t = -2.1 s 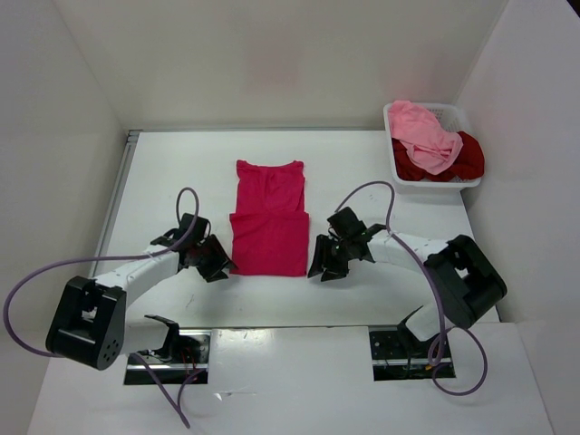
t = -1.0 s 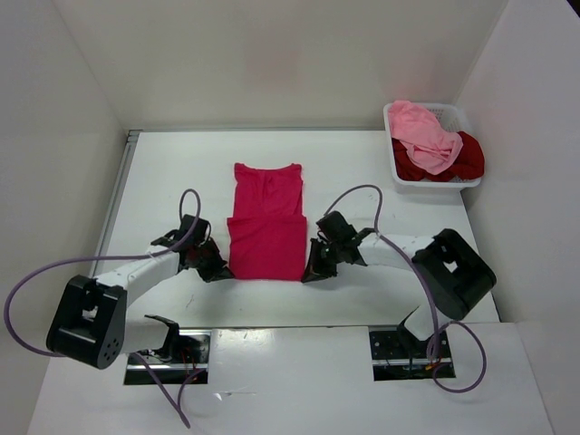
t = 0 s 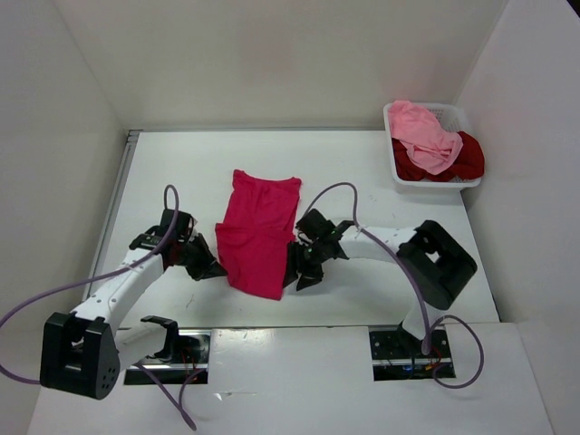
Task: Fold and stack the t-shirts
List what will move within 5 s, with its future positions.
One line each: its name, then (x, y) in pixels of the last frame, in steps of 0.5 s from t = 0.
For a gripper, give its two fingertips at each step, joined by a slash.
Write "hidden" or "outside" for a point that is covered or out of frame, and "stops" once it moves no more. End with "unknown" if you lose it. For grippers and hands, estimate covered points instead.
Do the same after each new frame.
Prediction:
magenta t-shirt: (258, 234) (259, 231) (258, 231) (258, 231) (261, 224) (266, 213) (263, 200) (261, 194) stops
robot's left gripper: (226, 272)/(226, 272) (226, 275)/(226, 275) (229, 280)/(229, 280) (229, 279)/(229, 279) (229, 283)/(229, 283) (233, 204)/(233, 204) (229, 179)/(229, 179) (227, 166)/(233, 161) (236, 171)/(242, 166) (231, 178)/(237, 172) (221, 183)/(230, 174)
robot's right gripper: (284, 285)/(296, 287) (282, 280)/(282, 280) (295, 276)/(305, 279) (295, 285)/(295, 285) (295, 293)/(295, 293) (295, 199)/(295, 199) (289, 174)/(289, 174) (284, 162)/(288, 163) (282, 177)/(282, 177) (280, 200)/(280, 200) (281, 194)/(281, 195)

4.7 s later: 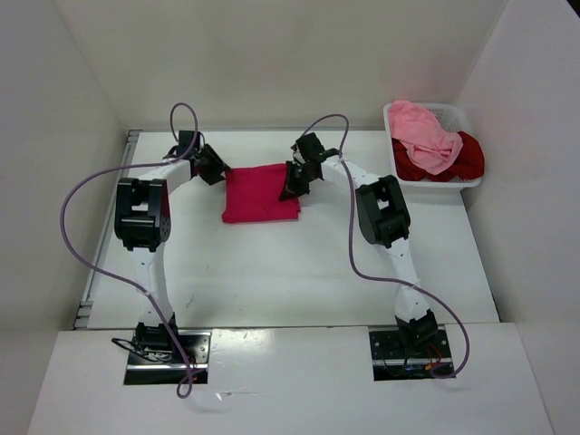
magenta t-shirt: (261, 194) (261, 194) (266, 193) (232, 184) (196, 174) (160, 164) stops
robot's left gripper: (226, 177)/(232, 170) (219, 191)/(230, 181) (244, 197)/(247, 194) (220, 144)/(220, 144) (147, 176)/(156, 155) (146, 197)/(154, 175) (206, 183)/(206, 183) (263, 236)/(269, 234) (263, 243)/(272, 240) (265, 236)/(274, 233) (269, 224)/(278, 221)
robot's right gripper: (280, 200)/(280, 200) (280, 187)/(284, 188) (299, 189)/(306, 191) (305, 213)/(313, 215) (305, 214)/(314, 216) (312, 207)/(318, 209) (335, 166)/(335, 166) (418, 138)/(426, 148) (413, 134)/(422, 145) (412, 150)/(417, 156) (419, 134)/(419, 134)

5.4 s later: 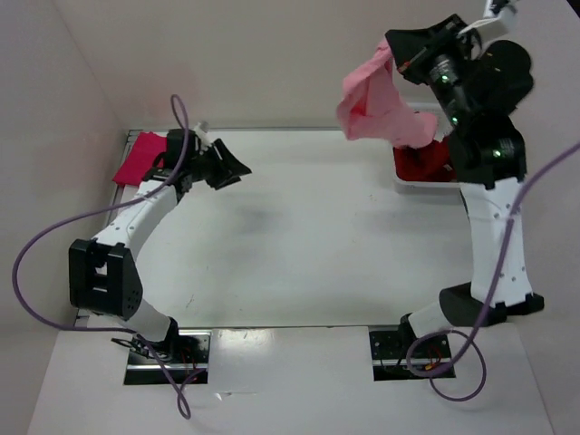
light pink t-shirt: (381, 107) (315, 223) (301, 247) (302, 247) (301, 247) (302, 247) (301, 194) (286, 180) (286, 223) (289, 210) (290, 204)
robot's left gripper: (241, 178)/(250, 171) (210, 175)/(220, 165) (244, 224)/(262, 221) (252, 263)/(264, 261) (256, 264)/(268, 262) (264, 265)/(264, 265) (241, 187)/(241, 187) (185, 148)/(185, 148) (216, 200)/(216, 200) (203, 156)/(228, 149) (199, 233)/(201, 231)
robot's right gripper: (390, 32)/(390, 32) (327, 111)/(327, 111) (331, 159)/(331, 159) (342, 156)/(342, 156) (341, 154)/(341, 154) (341, 151)/(341, 151) (353, 126)/(353, 126) (383, 91)/(383, 91) (343, 131)/(343, 131) (336, 122)/(344, 127) (338, 173)/(338, 173)

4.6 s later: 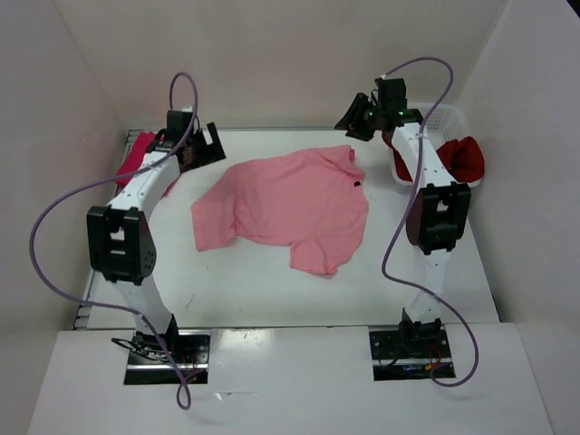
robot's left gripper: (199, 165)/(224, 156) (199, 243)/(203, 239) (195, 251)/(199, 242) (198, 246)/(200, 241) (190, 217)/(190, 217) (183, 206)/(183, 206) (186, 204)/(186, 204) (184, 191)/(184, 191) (177, 178)/(177, 178) (177, 179)/(177, 179) (174, 168)/(174, 168)
robot's right gripper: (335, 128)/(344, 133) (336, 180)/(336, 180) (337, 209)/(338, 209) (336, 207)/(338, 207) (347, 226)/(356, 232) (351, 241)/(359, 247) (359, 218)/(359, 218) (356, 234)/(356, 234) (351, 249)/(351, 249) (340, 211)/(340, 211) (335, 214)/(335, 214)

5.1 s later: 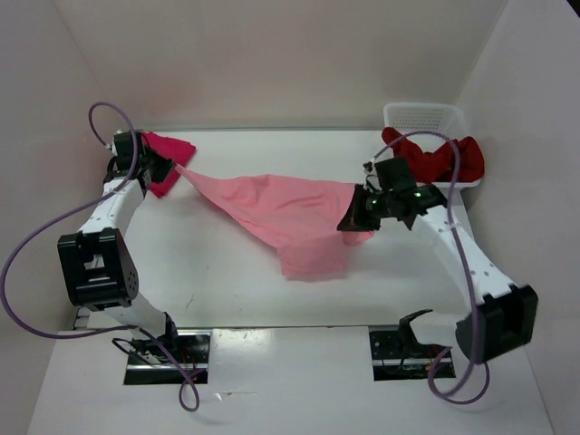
light pink t-shirt: (290, 216) (286, 212) (288, 203) (288, 194) (287, 185) (286, 175) (291, 142) (289, 178) (280, 155) (273, 108) (277, 173)
robot's left gripper: (174, 164)/(174, 164) (177, 171)/(177, 171) (180, 195)/(180, 195) (189, 202)/(189, 202) (189, 202)/(189, 202) (194, 171)/(194, 171) (128, 51)/(128, 51) (155, 89)/(155, 89) (172, 93)/(172, 93) (152, 98)/(152, 98) (182, 207)/(182, 207)
robot's right gripper: (338, 228)/(338, 228) (334, 226)/(334, 226) (340, 214)/(350, 220) (353, 238)/(360, 244) (350, 241)/(353, 243) (354, 180)/(354, 180) (440, 60)/(440, 60) (398, 27)/(398, 27) (369, 58)/(369, 58) (375, 61)/(375, 61) (363, 225)/(363, 225)

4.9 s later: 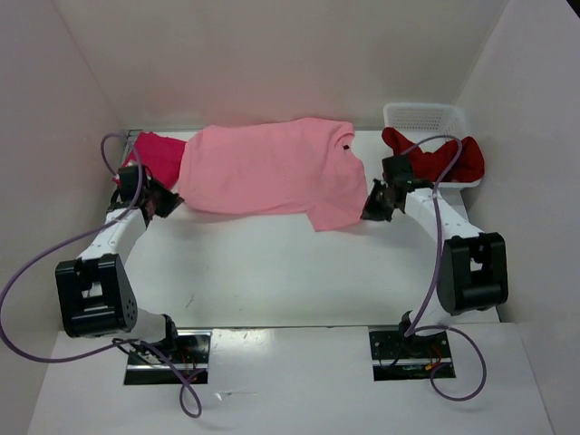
light pink t-shirt: (276, 170) (279, 187) (280, 198) (280, 192) (279, 187) stops
robot's left gripper: (181, 198)/(181, 198) (182, 234)/(182, 234) (184, 238)/(184, 238) (182, 222)/(182, 222) (183, 216)/(183, 216) (182, 204)/(182, 204) (179, 203)/(179, 203) (183, 205)/(188, 199) (186, 210)/(189, 207) (189, 209)/(189, 208) (185, 198)/(185, 198)
robot's right gripper: (362, 216)/(362, 216) (371, 240)/(371, 240) (370, 244)/(370, 244) (362, 195)/(362, 195) (357, 169)/(357, 169) (358, 168)/(358, 168) stops

